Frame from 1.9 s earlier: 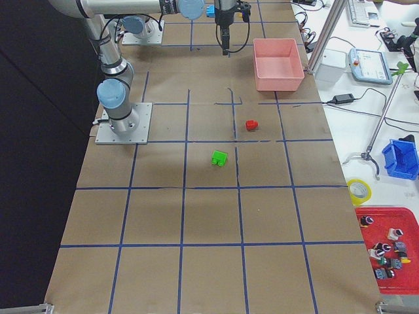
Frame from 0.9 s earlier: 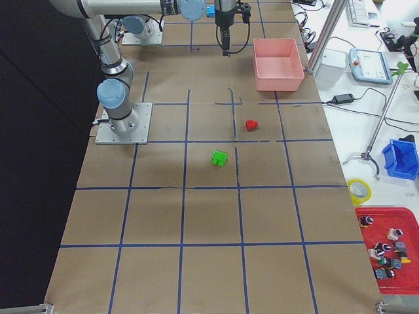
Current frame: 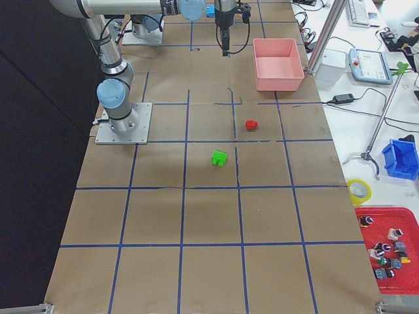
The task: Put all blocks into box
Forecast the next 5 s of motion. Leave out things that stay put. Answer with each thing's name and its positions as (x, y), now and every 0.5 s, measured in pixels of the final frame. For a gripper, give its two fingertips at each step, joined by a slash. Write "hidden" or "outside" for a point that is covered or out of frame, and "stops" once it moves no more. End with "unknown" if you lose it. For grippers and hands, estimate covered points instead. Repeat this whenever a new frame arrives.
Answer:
robot's left gripper: outside outside outside outside outside (218, 4)/(206, 4) (219, 10)/(207, 10) (218, 12)/(206, 12) (217, 14)/(205, 13) stops
robot's right gripper: (225, 44)/(226, 56) (226, 49)/(229, 62) (229, 73)/(232, 88) (234, 102)/(236, 118) (234, 125)/(234, 142) (226, 139)/(224, 156) (225, 147)/(222, 164) (224, 150)/(222, 166) (222, 151)/(219, 167) (219, 152)/(217, 168) (218, 153)/(216, 167)

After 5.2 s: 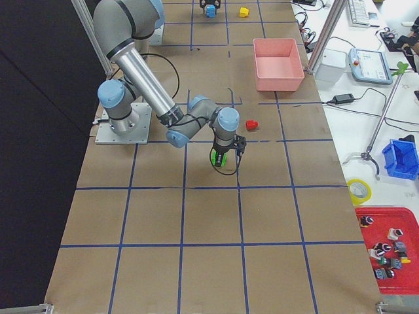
green block: (219, 158) (238, 132) (258, 106) hidden hidden hidden hidden (274, 65) stops
blue block: (210, 11) (212, 8) (213, 4) hidden hidden hidden hidden hidden hidden hidden (272, 43)
robot's left gripper: (216, 16)/(205, 15) (215, 16)/(208, 15) (217, 12)/(210, 12) outside outside outside outside outside (270, 14)/(272, 19) (273, 35)/(274, 40) (276, 44)/(277, 49)
robot's right gripper: (218, 155)/(216, 166) (225, 147)/(223, 158) (254, 109)/(256, 121) (274, 72)/(279, 83) (282, 47)/(286, 56) (273, 45)/(277, 54) (273, 42)/(279, 56) (275, 48)/(281, 61) (274, 55)/(281, 68) (266, 82)/(271, 96) (258, 105)/(261, 118)

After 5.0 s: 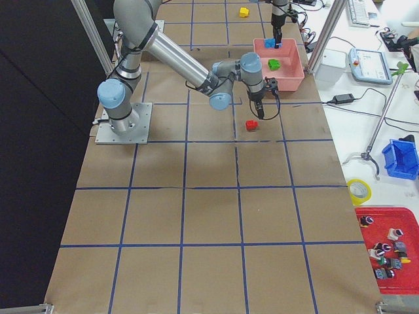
red block: (251, 125) (251, 125) (251, 125) (256, 117) (262, 104) (274, 73) hidden hidden (276, 75) stops
blue block: (272, 43) (273, 49) (273, 55) (273, 56) (273, 56) hidden (273, 56) stops
robot's left gripper: (276, 44)/(277, 49) (277, 36)/(281, 44) (278, 12)/(281, 19) outside/(274, 5) outside outside outside (252, 3)/(240, 1) (251, 9)/(240, 9) (250, 13)/(238, 13) (249, 15)/(237, 15)
robot's right gripper: (258, 106)/(261, 119) (250, 115)/(253, 128) (248, 118)/(251, 131) (250, 122)/(251, 127) (258, 105)/(260, 110) (274, 69)/(275, 74) (280, 55)/(281, 61) (277, 52)/(279, 60) (275, 50)/(279, 64) (268, 51)/(271, 65) (249, 47)/(252, 60)

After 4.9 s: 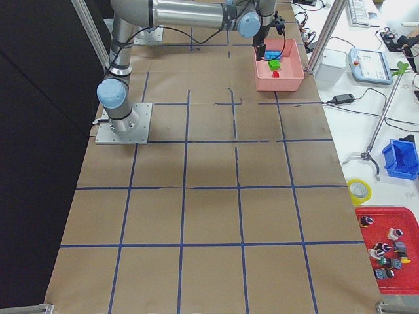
yellow block: hidden hidden hidden hidden hidden hidden (276, 16) (273, 35) (271, 51) (269, 59) (263, 62)
robot's left gripper: (249, 15)/(237, 15) (248, 15)/(238, 15) (248, 14)/(240, 14) (252, 3)/(244, 4) outside (276, 2)/(269, 6) (278, 13)/(276, 18) (273, 33)/(274, 39) (272, 49)/(273, 55) (275, 39)/(277, 48) (270, 8)/(272, 17)
robot's right gripper: (255, 48)/(258, 61) (240, 46)/(243, 59) (228, 45)/(229, 58) (222, 46)/(224, 58) (223, 47)/(225, 58) (223, 47)/(224, 58) (222, 47)/(223, 58) (221, 45)/(222, 56) (216, 43)/(217, 54) (214, 42)/(215, 53) (213, 42)/(214, 53)

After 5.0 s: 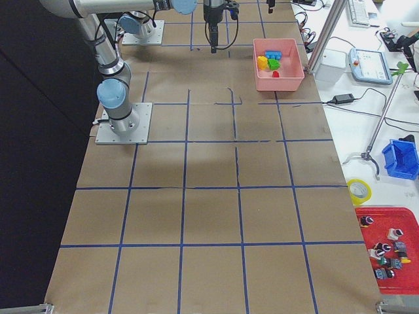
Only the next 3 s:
robot's left gripper: (268, 7)/(270, 16) outside/(244, 3) outside stops
robot's right gripper: (213, 42)/(214, 53) (211, 44)/(212, 56) (210, 44)/(211, 55) (209, 43)/(210, 55) (209, 43)/(210, 55) (204, 48)/(205, 59) (200, 50)/(200, 61)

